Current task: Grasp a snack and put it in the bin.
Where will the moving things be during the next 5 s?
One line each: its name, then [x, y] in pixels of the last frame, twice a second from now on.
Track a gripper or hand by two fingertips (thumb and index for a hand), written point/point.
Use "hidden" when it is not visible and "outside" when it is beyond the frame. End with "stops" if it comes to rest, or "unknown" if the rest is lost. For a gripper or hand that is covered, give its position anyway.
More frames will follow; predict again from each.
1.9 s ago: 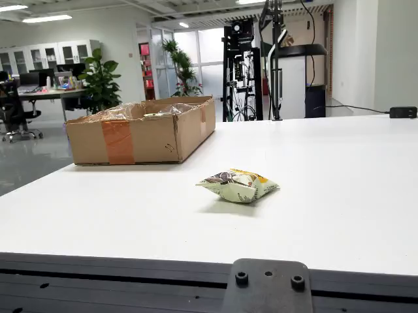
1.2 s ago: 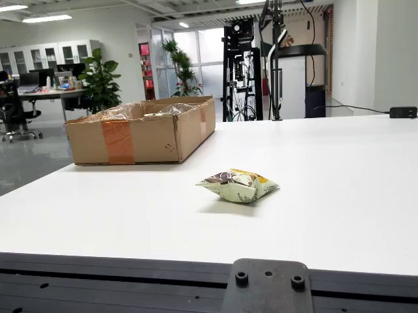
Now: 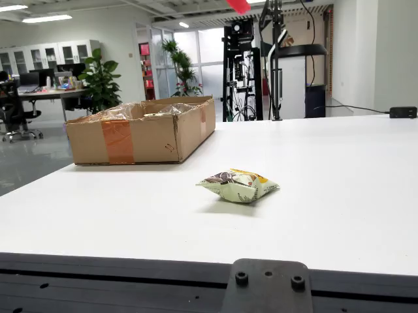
pale green snack packet: [238, 186] [238, 186] [238, 186] [238, 186] [238, 186] [238, 186] [238, 186] [241, 186] [247, 186] [250, 163] [240, 93]
red two-finger gripper: [242, 14]/[249, 9] [238, 66]/[270, 48] [212, 103]/[266, 82] [193, 131]/[252, 119] [201, 154]/[258, 147] [207, 178]/[264, 174] [210, 186]/[265, 182] [214, 195]/[267, 188] [224, 191]/[269, 181] [231, 164]/[269, 153] [231, 101]/[255, 82]

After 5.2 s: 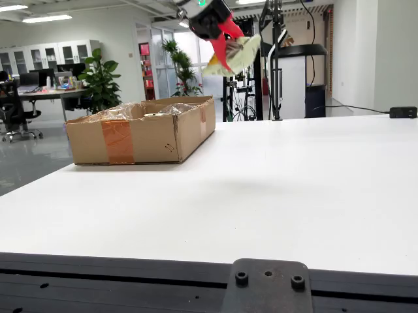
pale green snack packet: [233, 57] [200, 45] [173, 54] [170, 87] [172, 107] stops
red two-finger gripper: [230, 70]/[246, 47] [203, 56]/[213, 38] [172, 57]/[180, 40] [168, 64]/[178, 48] [195, 56]/[206, 43] [223, 34]/[230, 25] [210, 19]/[214, 14] [186, 13]/[191, 8] [163, 6]/[168, 2] [165, 5]/[170, 2] [168, 5]/[172, 2]

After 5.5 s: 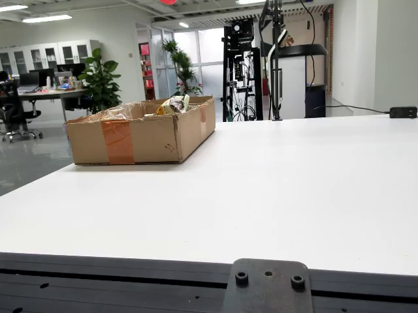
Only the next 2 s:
human hand: outside outside [160, 105]/[196, 104] [108, 77]/[143, 74] [21, 32]/[58, 24]

